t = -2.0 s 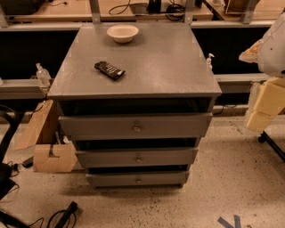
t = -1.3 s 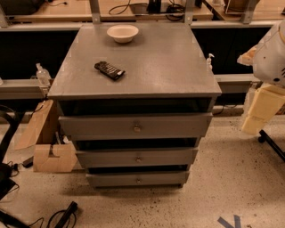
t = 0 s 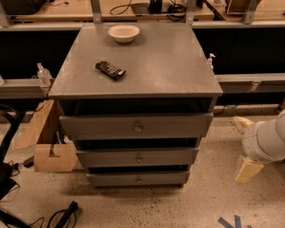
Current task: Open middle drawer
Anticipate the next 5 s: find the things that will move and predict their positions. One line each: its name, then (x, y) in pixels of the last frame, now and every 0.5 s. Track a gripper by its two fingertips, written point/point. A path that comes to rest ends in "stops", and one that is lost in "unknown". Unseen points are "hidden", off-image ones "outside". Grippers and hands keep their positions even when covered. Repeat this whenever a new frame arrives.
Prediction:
robot gripper: (235, 118)/(239, 180) (228, 119)/(230, 181) (221, 121)/(222, 181) (205, 128)/(208, 183) (189, 135)/(193, 185) (177, 141)/(182, 186) (171, 145)/(178, 187) (167, 144)/(174, 185) (168, 147)/(172, 177) (169, 152)/(171, 169) (169, 154)/(171, 165)

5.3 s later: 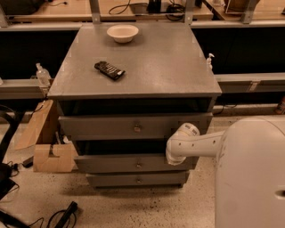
gray middle drawer: (137, 156) (137, 157) (137, 159) (137, 161) stops
robot gripper: (170, 156)/(171, 163) (170, 157)/(171, 163) (171, 160)/(172, 166) (173, 164)/(173, 170) (173, 166)/(174, 172) (173, 164)/(174, 173) (173, 155)/(175, 183) (173, 149)/(176, 190) (173, 154)/(175, 185) (173, 161)/(174, 181) (173, 168)/(174, 177)

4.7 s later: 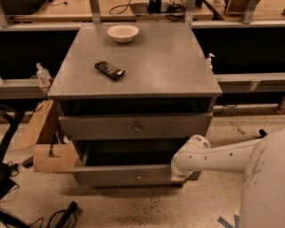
gray middle drawer: (137, 162) (137, 163) (137, 164) (137, 167) (137, 167) (137, 171) (138, 173) (138, 176) stops
robot gripper: (173, 165)/(174, 179) (173, 169)/(174, 177) (174, 171)/(174, 178) (174, 175)/(175, 182) (175, 176)/(175, 183) (176, 182)/(176, 190) (177, 188)/(178, 198) (177, 191)/(178, 199) (178, 195)/(179, 203) stops

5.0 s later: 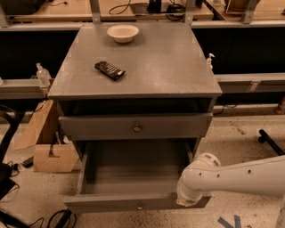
robot gripper: (178, 195)/(179, 203) (178, 194)/(179, 203) (178, 194)/(179, 204) (179, 186)/(181, 215) (179, 177)/(184, 226) (180, 185)/(182, 222) (180, 192)/(181, 218) (181, 194)/(181, 216) (181, 196)/(181, 214) (181, 196)/(182, 214) (181, 193)/(182, 220)

